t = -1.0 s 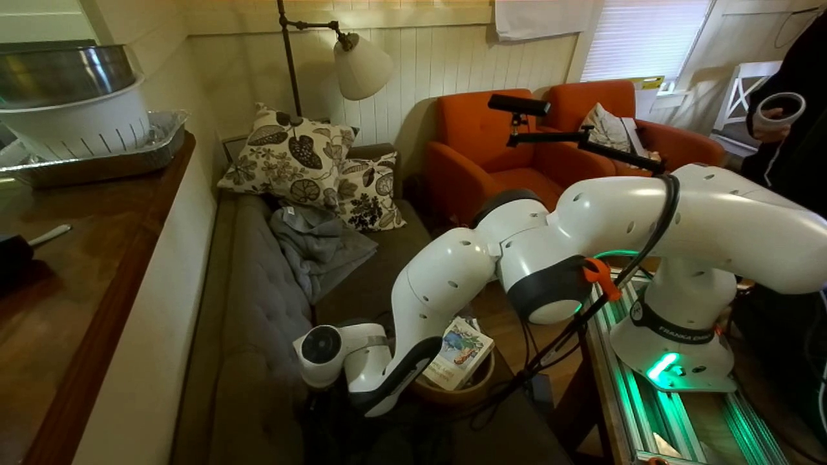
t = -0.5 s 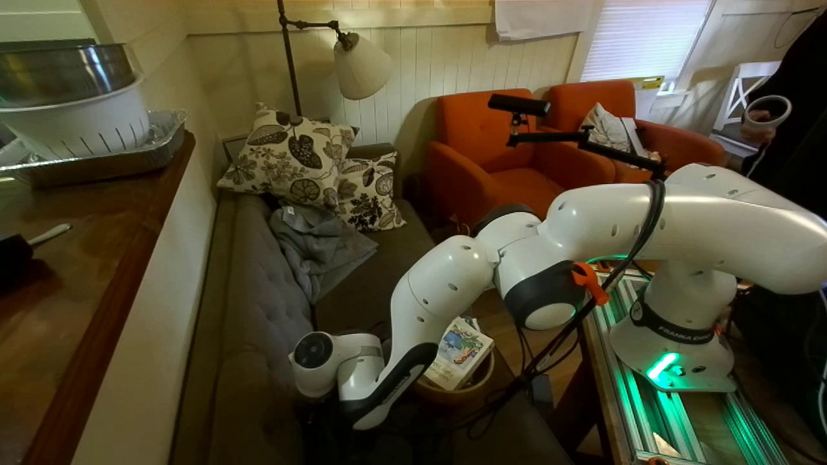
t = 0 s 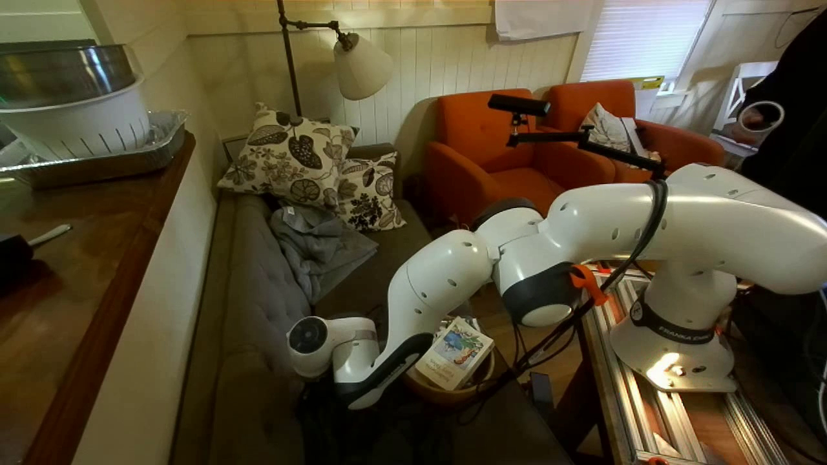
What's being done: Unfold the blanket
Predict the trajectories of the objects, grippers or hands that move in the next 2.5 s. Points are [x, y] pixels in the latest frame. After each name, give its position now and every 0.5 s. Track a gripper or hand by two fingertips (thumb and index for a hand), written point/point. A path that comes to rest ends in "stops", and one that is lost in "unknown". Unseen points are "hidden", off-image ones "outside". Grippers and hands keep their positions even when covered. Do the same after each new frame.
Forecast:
human hand: [753, 119]/[735, 130] [756, 123]/[739, 135] [749, 147]/[733, 159] [748, 134]/[732, 147] [749, 121]/[734, 134] [753, 112]/[738, 124]
gripper: [322, 364]/[310, 397] [330, 362]/[317, 394] [336, 358]/[320, 388] [349, 350]/[336, 372] [340, 361]/[336, 368] [333, 360]/[325, 374]

